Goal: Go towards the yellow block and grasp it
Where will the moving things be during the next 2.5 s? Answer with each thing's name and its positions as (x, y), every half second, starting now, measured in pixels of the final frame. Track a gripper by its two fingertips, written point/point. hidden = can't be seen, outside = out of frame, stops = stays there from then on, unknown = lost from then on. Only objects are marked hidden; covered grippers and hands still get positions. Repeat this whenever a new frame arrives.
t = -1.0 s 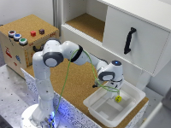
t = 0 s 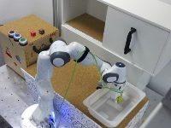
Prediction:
yellow block: (118, 99) (120, 97) (121, 95) (122, 93) hidden hidden
gripper: (118, 99)/(123, 93) (119, 100)/(124, 93) (119, 99)/(122, 96) (124, 90)/(126, 87) (122, 79)/(123, 76) (112, 68)/(112, 64)

